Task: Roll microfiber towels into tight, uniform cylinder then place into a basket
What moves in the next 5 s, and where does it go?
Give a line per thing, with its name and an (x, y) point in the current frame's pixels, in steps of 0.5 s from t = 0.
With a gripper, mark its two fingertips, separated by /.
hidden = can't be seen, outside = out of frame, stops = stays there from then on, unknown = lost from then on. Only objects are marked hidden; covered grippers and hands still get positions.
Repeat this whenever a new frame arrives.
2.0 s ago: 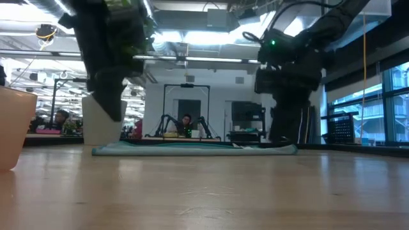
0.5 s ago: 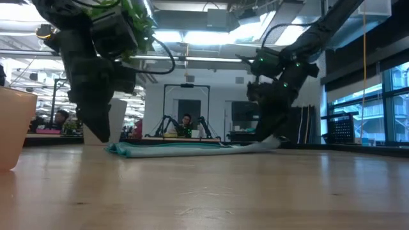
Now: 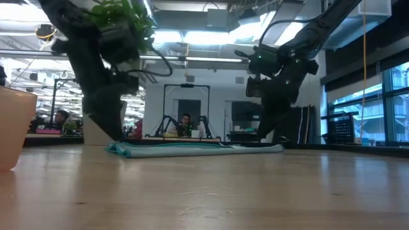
light blue microfiber towel: (192, 150) (193, 151) (192, 151) (192, 151) (195, 151) (198, 151) (199, 151) (199, 151) (199, 151) (201, 147) (208, 143)
robot's left gripper: (119, 140)/(122, 139) (119, 151)/(122, 150) (131, 138)/(133, 134) (138, 137)/(141, 136) (133, 154)/(135, 153) (144, 149)/(146, 146) (161, 106)/(162, 101) (161, 100)/(163, 95) stops
robot's right gripper: (258, 135)/(257, 139) (261, 151)/(262, 152) (254, 143)/(256, 145) (240, 124)/(236, 129) (237, 151)/(235, 152) (238, 149)/(238, 149) (246, 130)/(236, 129) (251, 152)/(236, 148) (249, 167)/(239, 163) (236, 153)/(236, 153) (223, 123)/(223, 123)

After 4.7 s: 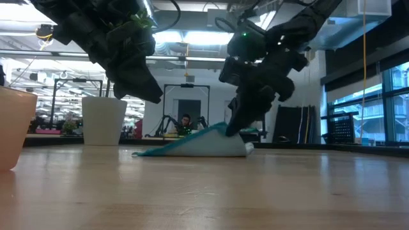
light blue microfiber towel: (203, 144) (212, 143) (221, 141) (220, 143) (217, 146) (217, 146) (219, 149) (222, 152) stops
robot's left gripper: (161, 100)/(162, 94) (161, 100)/(162, 94) (161, 100)/(163, 94) (161, 100)/(163, 94) (163, 101)/(165, 96) (163, 104)/(167, 101) (163, 104)/(167, 101) (164, 103)/(166, 99) (159, 99)/(158, 94) (161, 76)/(158, 71) (186, 79)/(185, 76)
robot's right gripper: (226, 135)/(226, 135) (225, 122)/(225, 123) (237, 120)/(237, 120) (240, 122)/(242, 122) (232, 115)/(234, 117) (228, 140)/(230, 142) (244, 158)/(241, 160) (260, 160)/(249, 164) (264, 138)/(253, 141) (284, 139)/(269, 140) (296, 110)/(280, 113)

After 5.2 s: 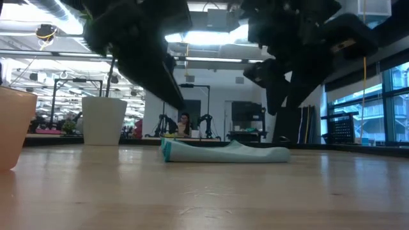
light blue microfiber towel: (223, 153) (223, 153) (223, 153) (223, 153) (224, 153) (226, 154) (226, 154) (225, 153) (220, 146) (215, 140) (209, 140)
robot's left gripper: (185, 106)/(183, 105) (182, 126)/(181, 125) (180, 128)/(180, 126) (179, 150)/(177, 153) (178, 156)/(175, 161) (170, 168)/(170, 168) (169, 169)/(169, 169) (169, 169)/(169, 169) (160, 160)/(160, 160) (148, 135)/(148, 135) (147, 135)/(147, 135)
robot's right gripper: (289, 110)/(272, 113) (300, 128)/(283, 129) (300, 128)/(283, 129) (291, 124)/(275, 126) (288, 130)/(272, 131) (287, 147)/(272, 146) (279, 157)/(263, 152) (284, 172)/(268, 167) (279, 167)/(278, 167) (270, 130)/(269, 130) (259, 127)/(259, 127)

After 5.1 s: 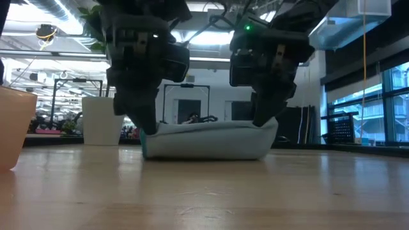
light blue microfiber towel: (208, 141) (215, 134) (215, 130) (214, 132) (214, 144) (214, 153) (215, 153) (216, 153) (223, 147) stops
robot's left gripper: (148, 134)/(148, 134) (133, 121)/(133, 121) (136, 126)/(136, 126) (130, 112)/(130, 112) (140, 133)/(140, 133) (157, 141)/(157, 141) (169, 137)/(169, 137) (165, 155)/(165, 155) stops
robot's right gripper: (258, 126)/(258, 127) (278, 106)/(277, 107) (268, 120)/(268, 120) (278, 116)/(278, 117) (264, 150)/(264, 150) (265, 157)/(265, 157) (266, 158)/(266, 159) (262, 157)/(263, 159) (251, 130)/(254, 140) (231, 94)/(233, 104) (240, 92)/(240, 101)

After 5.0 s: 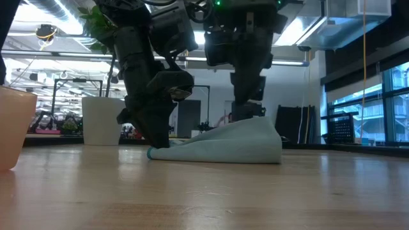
light blue microfiber towel: (225, 146) (221, 149) (218, 152) stops
robot's left gripper: (163, 157)/(163, 157) (162, 157)/(162, 157) (163, 157)/(163, 157) (164, 137)/(168, 135) (162, 113)/(158, 112) (162, 124)/(157, 123) (168, 124)/(162, 124) (165, 153)/(158, 158) (153, 168)/(153, 169) stops
robot's right gripper: (240, 92)/(240, 101) (239, 140)/(239, 146) (243, 153)/(244, 158) (243, 153)/(244, 159) (243, 154)/(244, 159) (243, 153)/(244, 159) (243, 153)/(244, 159) (242, 153)/(244, 159) (241, 148)/(242, 154) (268, 99)/(263, 106) (281, 116)/(268, 119)

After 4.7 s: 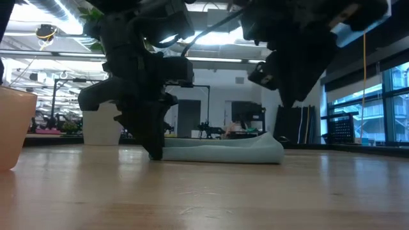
light blue microfiber towel: (218, 151) (217, 151) (215, 150) (211, 145) (206, 140) (204, 136) (203, 132) (201, 146) (205, 140) (211, 146) (213, 142)
robot's left gripper: (151, 169)/(151, 169) (152, 169)/(152, 169) (152, 169)/(152, 169) (146, 166)/(146, 166) (125, 134)/(125, 134) (123, 103)/(123, 103) (112, 105)/(112, 105) (111, 129)/(111, 129) (107, 125)/(107, 125) (109, 143)/(109, 143) (105, 114)/(105, 114)
robot's right gripper: (299, 100)/(288, 106) (284, 136)/(265, 138) (271, 172)/(260, 167) (274, 172)/(274, 172) (277, 128)/(276, 128) (267, 107)/(267, 108) (266, 109)/(266, 110) (267, 134)/(267, 134) (279, 122)/(279, 123) (286, 126)/(286, 126) (293, 109)/(293, 109)

